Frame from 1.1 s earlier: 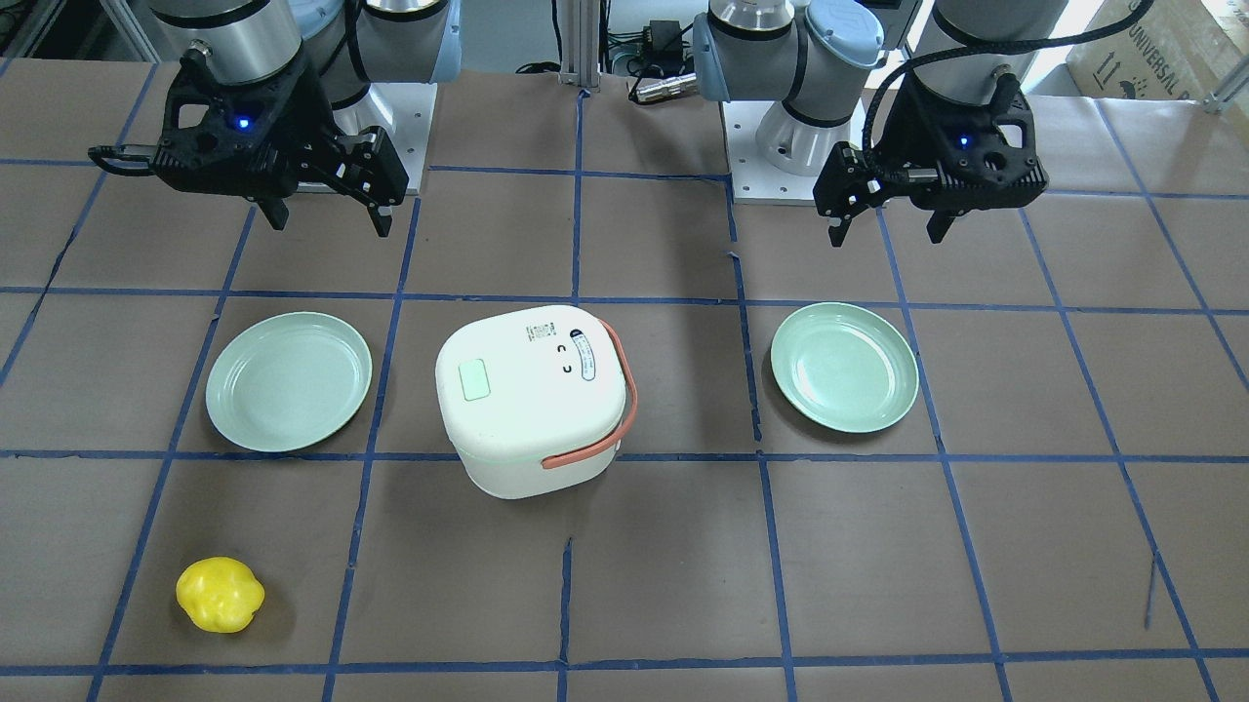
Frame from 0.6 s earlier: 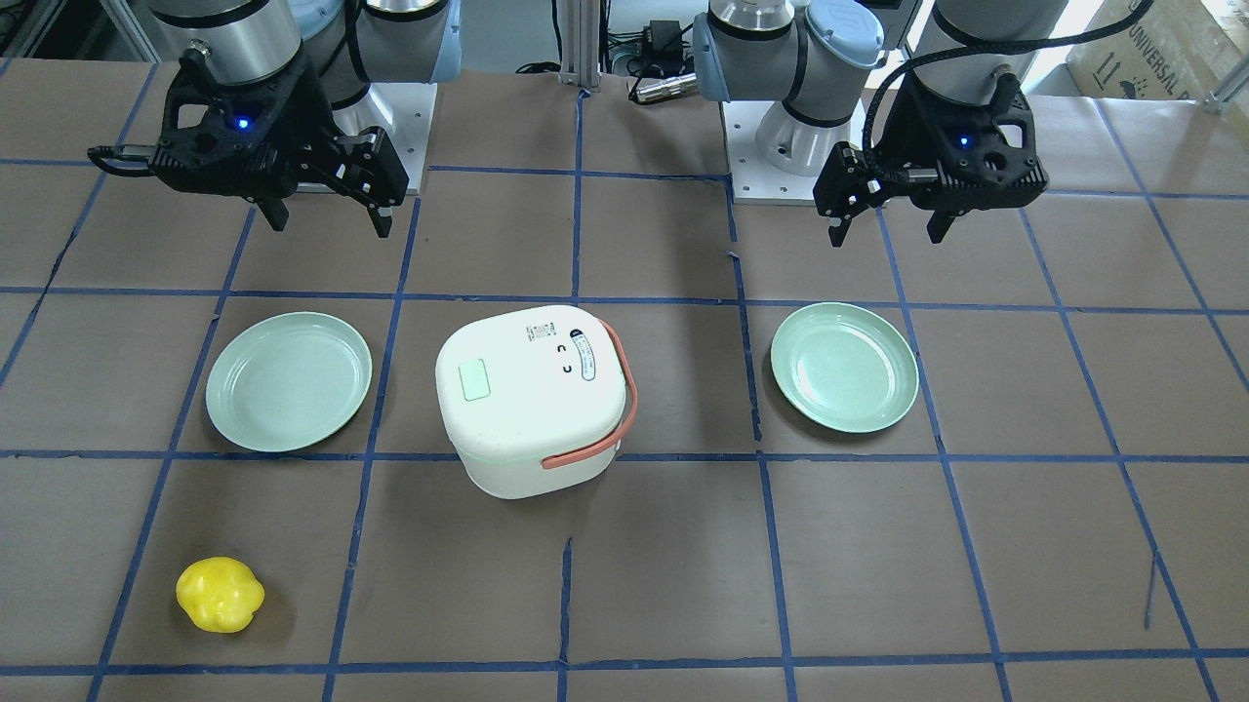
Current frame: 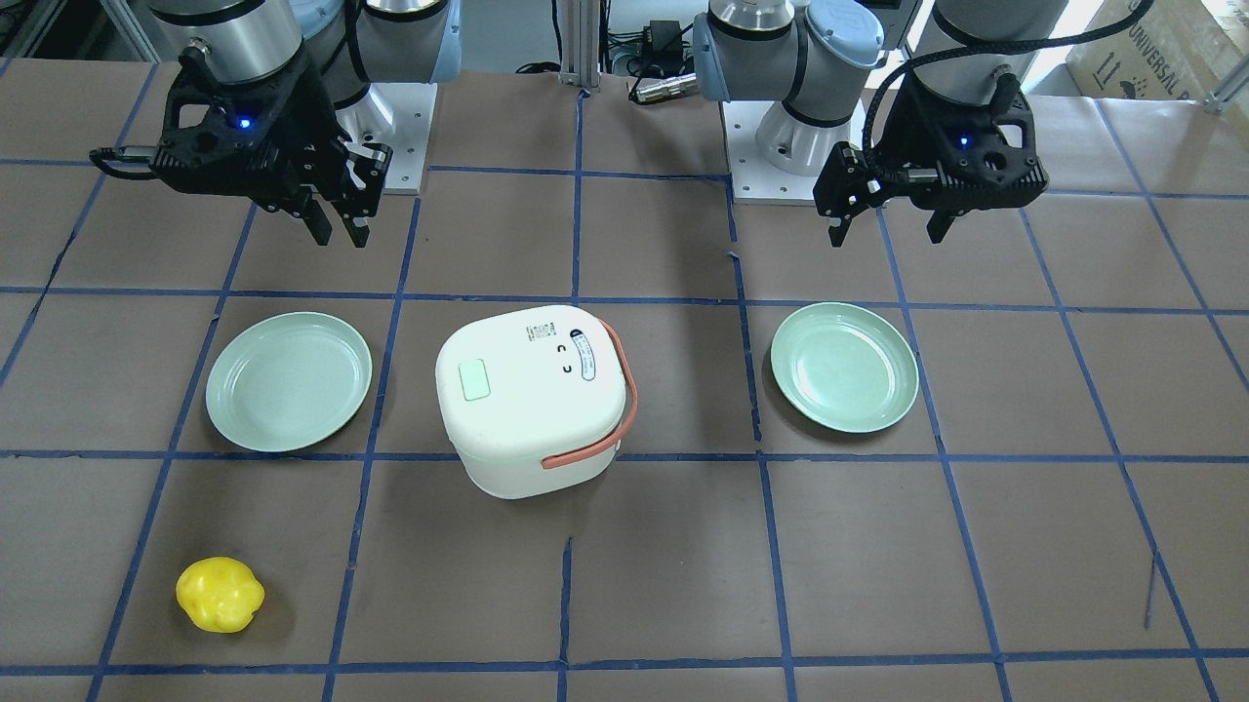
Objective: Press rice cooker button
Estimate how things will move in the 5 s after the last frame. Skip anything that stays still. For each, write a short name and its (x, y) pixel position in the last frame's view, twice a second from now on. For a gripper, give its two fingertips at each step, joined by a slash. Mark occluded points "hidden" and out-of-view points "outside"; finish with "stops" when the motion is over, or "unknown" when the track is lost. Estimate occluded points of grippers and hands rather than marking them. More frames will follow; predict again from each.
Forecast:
white rice cooker lid: (531, 372) (531, 372) (531, 372) (531, 372) (531, 372) (531, 372) (531, 372) (530, 371) (529, 368) (527, 365) (552, 346)
robot's right gripper: (371, 239)/(314, 237) (375, 261)/(374, 261) (412, 309)/(412, 309) (446, 355)/(445, 355) (462, 369)/(462, 369) (472, 370)/(471, 370) (474, 376)/(473, 376) (475, 381)/(474, 381) (474, 381)/(474, 381) (467, 355)/(466, 355) (451, 292)/(422, 295)

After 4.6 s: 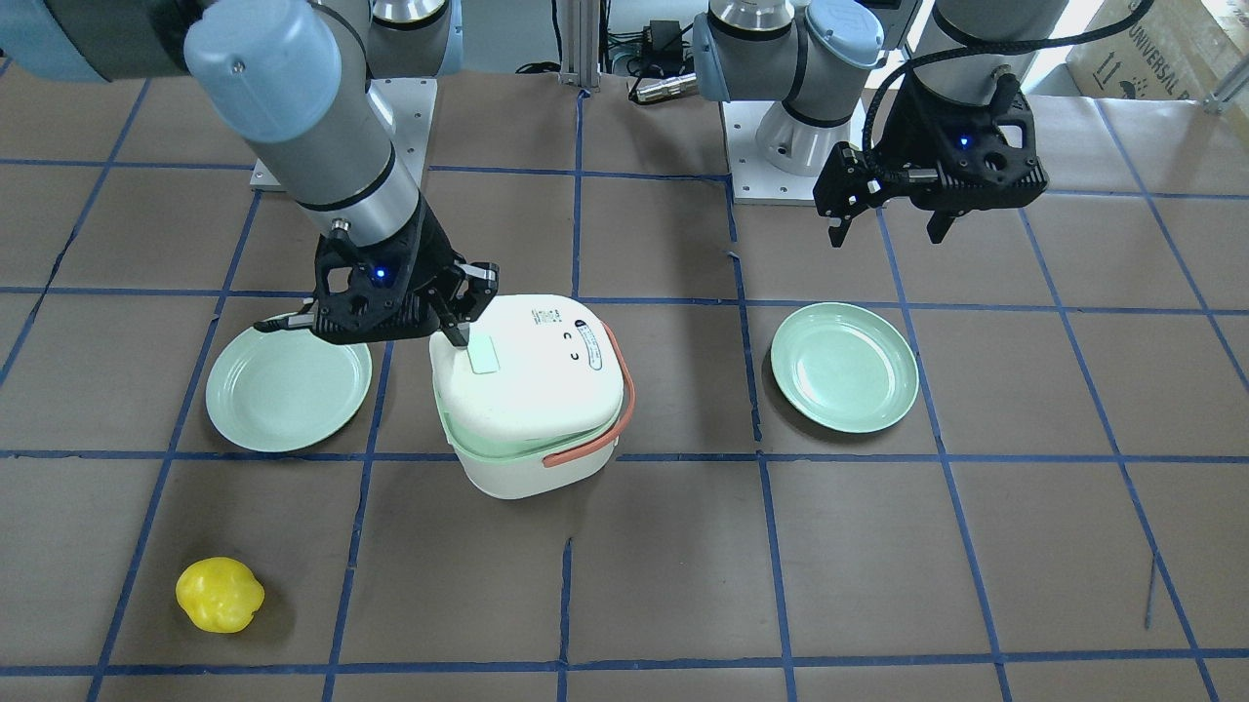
white rice cooker lid: (527, 365) (557, 342) (588, 320) (603, 308) stops
robot's right gripper: (464, 342)/(463, 342) (452, 280)/(406, 284) (430, 241)/(331, 246) (369, 231)/(270, 228) (358, 226)/(267, 221) (355, 224)/(261, 217) (349, 222)/(255, 213) (352, 228)/(258, 219) (358, 243)/(266, 234) (357, 261)/(263, 253) (350, 255)/(253, 248)

